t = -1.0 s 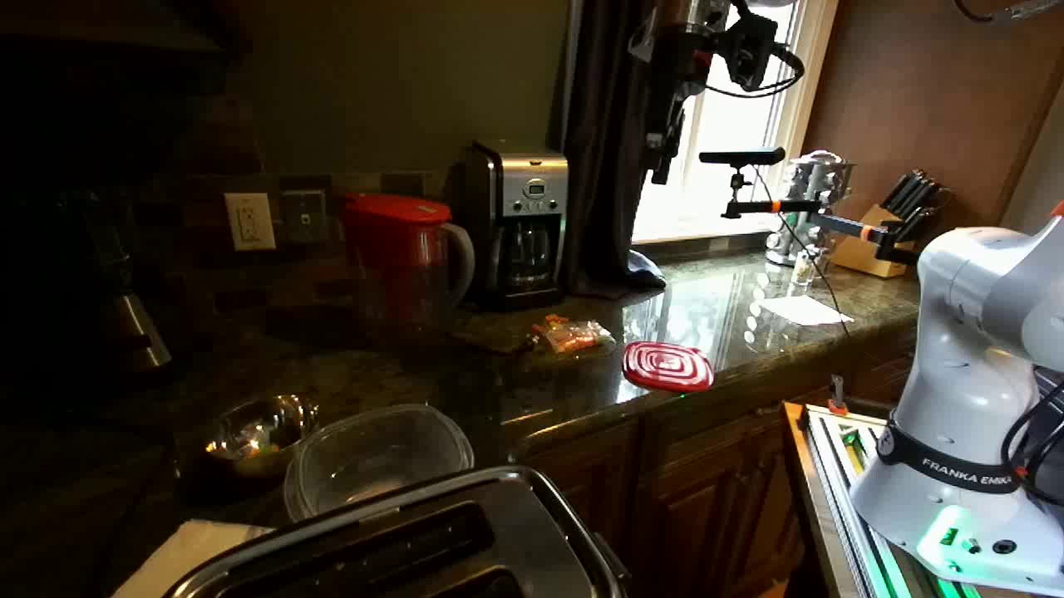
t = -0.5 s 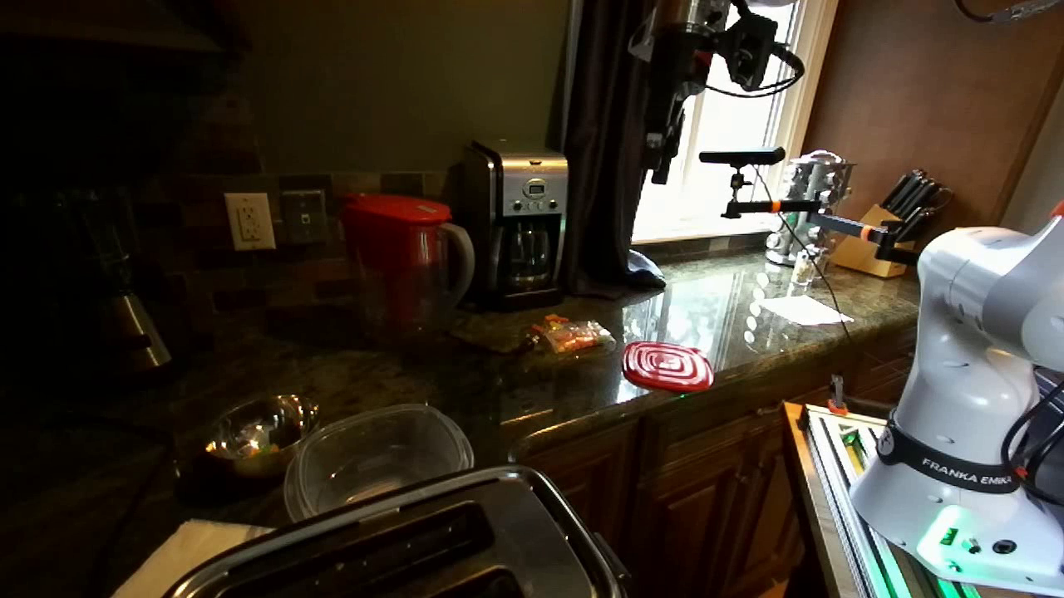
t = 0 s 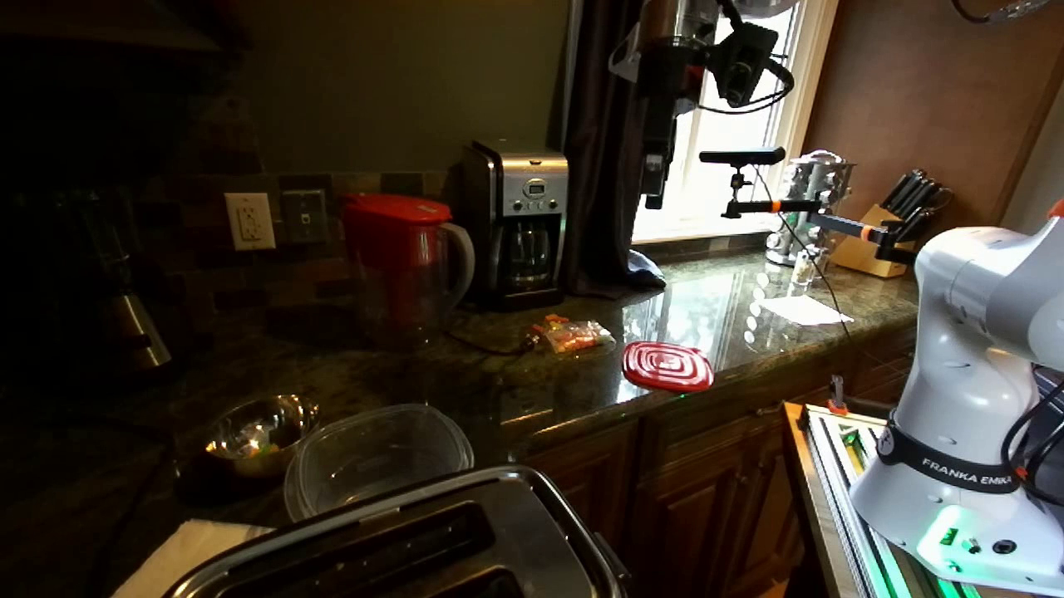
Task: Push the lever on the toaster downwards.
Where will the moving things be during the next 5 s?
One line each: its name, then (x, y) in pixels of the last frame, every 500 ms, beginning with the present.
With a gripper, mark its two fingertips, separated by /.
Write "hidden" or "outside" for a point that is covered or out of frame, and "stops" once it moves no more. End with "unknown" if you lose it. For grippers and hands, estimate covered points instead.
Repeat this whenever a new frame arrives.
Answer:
gripper: (652, 210)/(650, 198) (674, 254)/(695, 250) (647, 305)/(683, 300) (668, 423)/(727, 422) (688, 445)/(736, 430) (730, 485)/(782, 456) (668, 477)/(691, 427) (644, 503)/(648, 462) (662, 541)/(663, 503) (667, 566)/(668, 537) (640, 557)/(639, 522)

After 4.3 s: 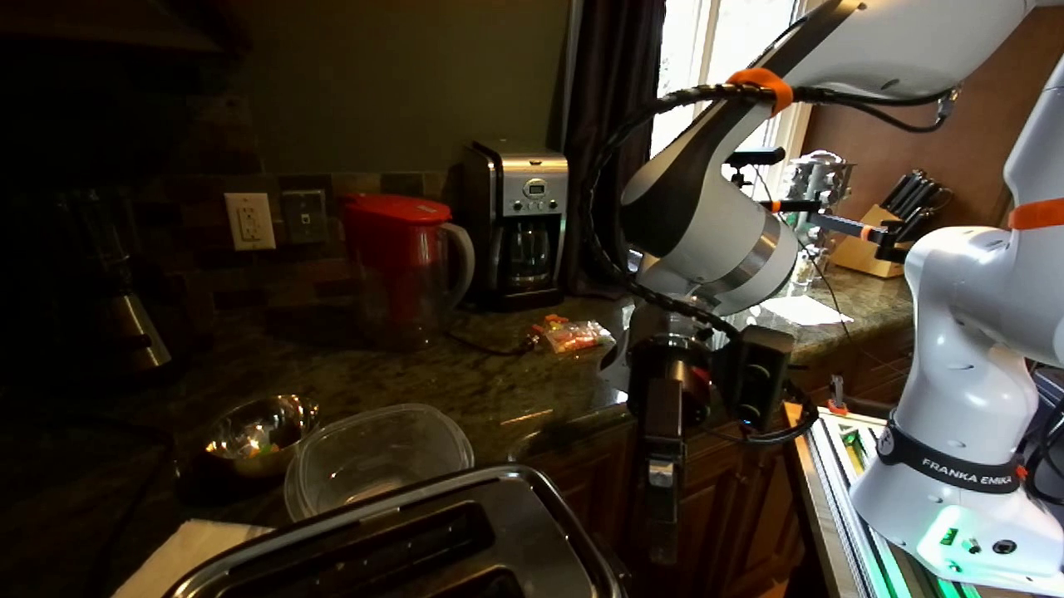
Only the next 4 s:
gripper: (667, 562)/(666, 527) (658, 563)/(658, 531) (627, 560)/(617, 524) (618, 583)/(594, 559) (614, 589)/(590, 571) (606, 591)/(579, 588) (602, 590)/(575, 588) (593, 560)/(568, 546) (597, 504)/(574, 483)

